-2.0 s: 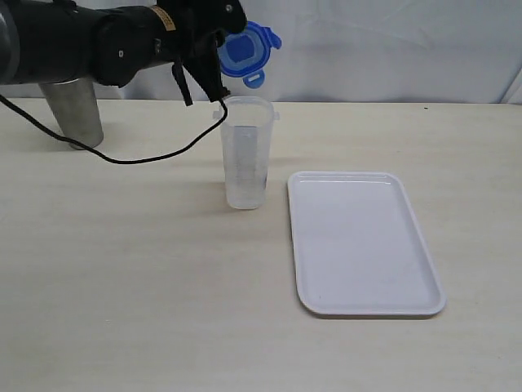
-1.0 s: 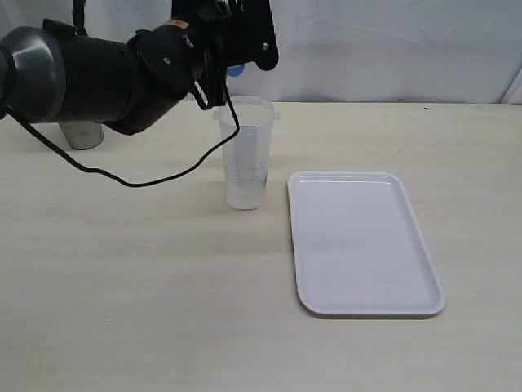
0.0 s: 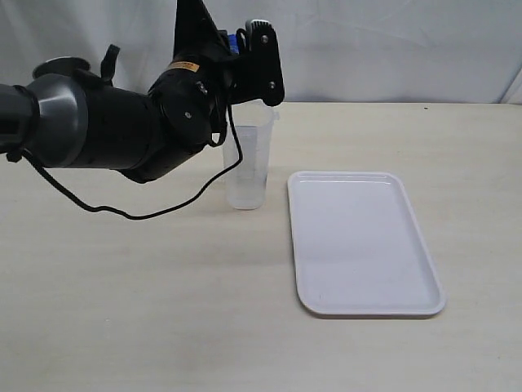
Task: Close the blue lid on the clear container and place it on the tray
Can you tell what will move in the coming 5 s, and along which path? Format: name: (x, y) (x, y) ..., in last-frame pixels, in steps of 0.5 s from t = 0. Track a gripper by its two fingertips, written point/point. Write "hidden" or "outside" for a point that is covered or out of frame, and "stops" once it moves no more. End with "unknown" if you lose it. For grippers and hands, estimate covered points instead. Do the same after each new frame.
blue lid: (237, 64) (241, 63) (256, 64) (257, 62) (252, 66) (248, 61) (238, 55) (225, 58) (241, 65) (242, 65) (243, 74)
robot's left gripper: (222, 34)/(222, 37) (226, 30)/(227, 33) (254, 35)/(254, 38) (244, 29)/(245, 32) (241, 40)/(242, 43) (232, 29)/(233, 32) (220, 20)/(221, 23) (218, 31)/(219, 33) (234, 34)/(234, 37) (234, 36)/(235, 39) (247, 42)/(247, 45)

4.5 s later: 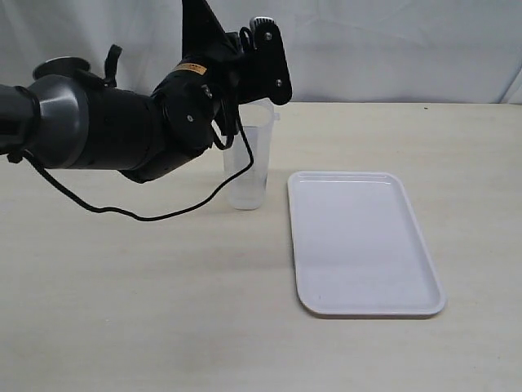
blue lid: (242, 65) (243, 74) (243, 82) (244, 90) (249, 78) (252, 77) (256, 86) (253, 95) (250, 98) (251, 101) (252, 105)
robot's left gripper: (234, 36)/(235, 39) (247, 42)/(247, 45) (241, 39)/(242, 42) (228, 68)/(229, 70) (240, 57)/(240, 60) (242, 55)/(243, 58) (249, 66)/(249, 69) (247, 95)/(247, 98) (247, 101)/(247, 104) (249, 106)/(249, 109) (252, 118)/(252, 120)

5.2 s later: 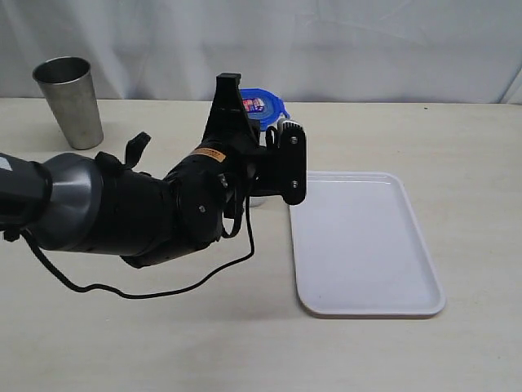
robot's left gripper: (254, 123)/(255, 126) (252, 124)/(252, 126) (249, 125)/(249, 127) (242, 106)/(247, 147) (224, 109)/(234, 149) (198, 103)/(216, 144) (194, 129)/(201, 140) (212, 104)/(212, 104) (256, 89)/(256, 89) (259, 113)/(259, 113) (261, 87)/(261, 87)

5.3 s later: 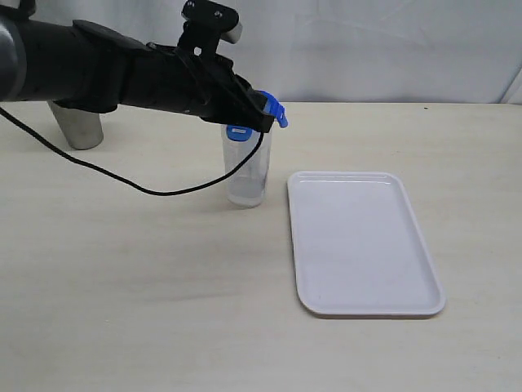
robot's left gripper: (263, 100)/(263, 100) (264, 102)/(264, 102) (263, 81)/(263, 81) (208, 106)/(208, 106) (116, 123)/(116, 123) (127, 90)/(127, 90) (155, 143)/(156, 143) (168, 164)/(205, 188) (210, 173)/(241, 205) (224, 162)/(255, 196) (220, 161)/(252, 194)

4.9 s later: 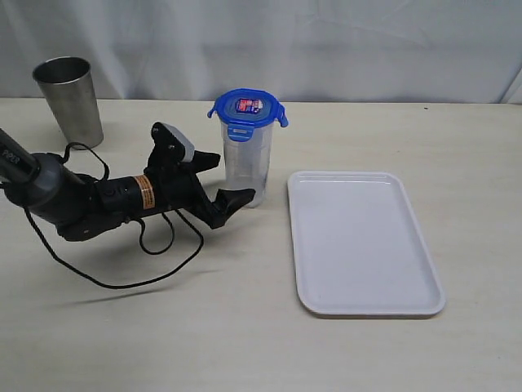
blue lid: (249, 107) (249, 107) (249, 107) (254, 109) (257, 109) (257, 109) (260, 112) (265, 117) stops
tall clear plastic container: (247, 152) (247, 152) (247, 152) (253, 153) (256, 154) (256, 154) (259, 157) (263, 162) stops
robot's left gripper: (221, 161)/(253, 193) (221, 163)/(255, 199) (228, 150)/(262, 188) (249, 133)/(283, 174) (247, 133)/(284, 170) (246, 134)/(284, 169) (249, 140)/(285, 177) (262, 152)/(291, 198) (258, 135)/(292, 176) (260, 135)/(295, 176) (258, 142)/(298, 177)

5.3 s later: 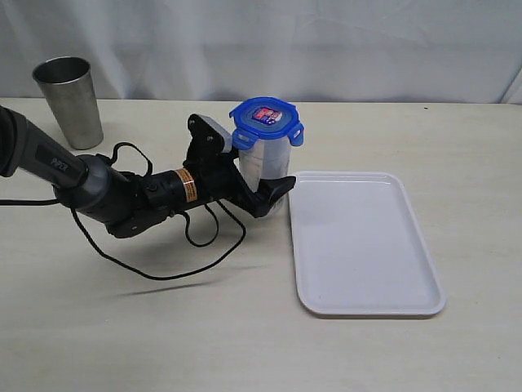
blue lid: (266, 118) (263, 115) (272, 123) (251, 151) (249, 157) (247, 163) stops
tall clear plastic container: (264, 163) (262, 161) (267, 167) (245, 198) (245, 200) stops
robot's left gripper: (256, 146)/(295, 181) (261, 151)/(289, 176) (270, 156)/(294, 186) (264, 191)/(265, 232) (263, 194)/(264, 238) (263, 190)/(265, 233) stops
robot's right gripper: outside outside outside outside outside outside outside outside outside (327, 77)/(348, 87) (277, 132)/(299, 137)

